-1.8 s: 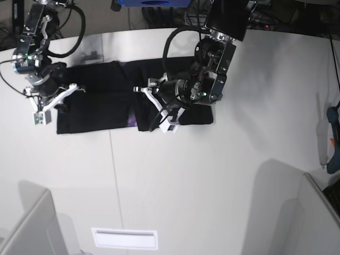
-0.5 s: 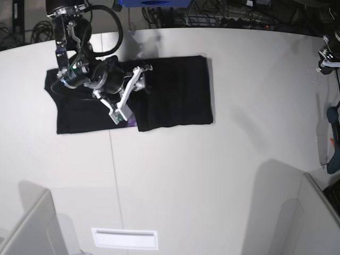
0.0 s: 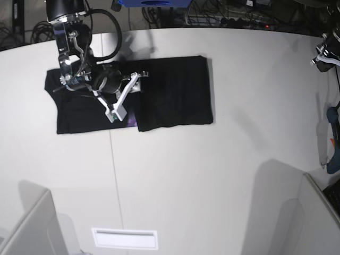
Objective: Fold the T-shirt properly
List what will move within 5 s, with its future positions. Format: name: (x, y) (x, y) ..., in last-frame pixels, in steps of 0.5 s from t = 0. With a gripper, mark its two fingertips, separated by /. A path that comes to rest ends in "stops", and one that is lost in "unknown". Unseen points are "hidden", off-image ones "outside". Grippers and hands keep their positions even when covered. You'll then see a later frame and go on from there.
black T-shirt with sun print: (133, 95) (133, 94) (133, 94) (133, 94) (133, 94) (133, 94) (134, 94) (138, 92) (157, 91) (163, 90) (168, 89)
robot's left gripper: (320, 70)/(320, 70) (320, 68)/(320, 68) (319, 63)/(319, 63) (319, 65)/(318, 65) (295, 83)/(295, 83) (267, 87)/(267, 87) (231, 94)/(230, 94) (209, 96)/(209, 96) (207, 96)/(207, 96) stops
robot's right gripper: (147, 92)/(131, 95) (143, 86)/(142, 86) (141, 83)/(140, 83) (99, 111)/(82, 107) (58, 120)/(44, 113) (73, 113)/(58, 109) (70, 108)/(69, 107) (85, 109)/(84, 109) (130, 109)/(129, 109) (158, 107)/(157, 108) (182, 107)/(181, 108)

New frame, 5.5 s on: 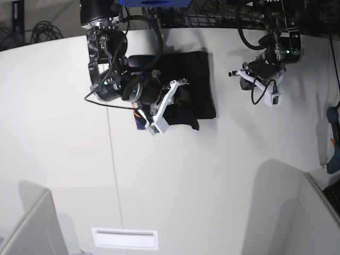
robot's left gripper: (242, 88)/(242, 88) (270, 80)/(270, 80) (296, 78)/(296, 78) (318, 75)/(318, 75) (328, 67)/(328, 67) (328, 67)/(328, 67) (329, 67)/(329, 67) (328, 66)/(328, 66) (326, 66)/(326, 66) (264, 81)/(264, 81) (216, 90)/(193, 86)
robot's right gripper: (186, 104)/(185, 104) (195, 99)/(188, 100) (215, 97)/(200, 102) (187, 105)/(186, 105) (169, 85)/(169, 85) (204, 62)/(204, 62) (201, 90)/(200, 90) (216, 107)/(216, 107) (235, 105)/(235, 105) (164, 105)/(164, 105) (127, 117)/(127, 117)

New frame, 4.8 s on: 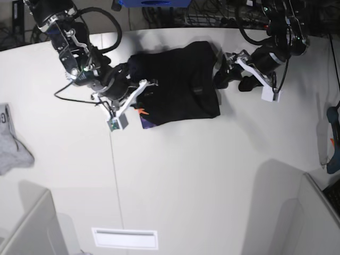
black T-shirt with sun print: (175, 85) (175, 85) (170, 86) (177, 76) (171, 76) (174, 79) (178, 83) (181, 88) (181, 92) stops
robot's left gripper: (238, 91)/(214, 87) (202, 92)/(182, 91) (192, 92)/(189, 92) (189, 97)/(186, 94) (175, 104)/(175, 99) (172, 107)/(173, 103) (172, 105)/(174, 101) (171, 120)/(175, 108) (170, 176)/(169, 152) (251, 104)/(251, 104) (272, 19)/(272, 19)
robot's right gripper: (142, 110)/(142, 110) (105, 121)/(105, 121) (101, 122)/(101, 122) (85, 114)/(85, 114) (69, 95)/(69, 95) (75, 92)/(74, 92) (79, 96)/(78, 96) (79, 96)/(78, 96) (79, 95)/(79, 95) (63, 55)/(63, 55) outside

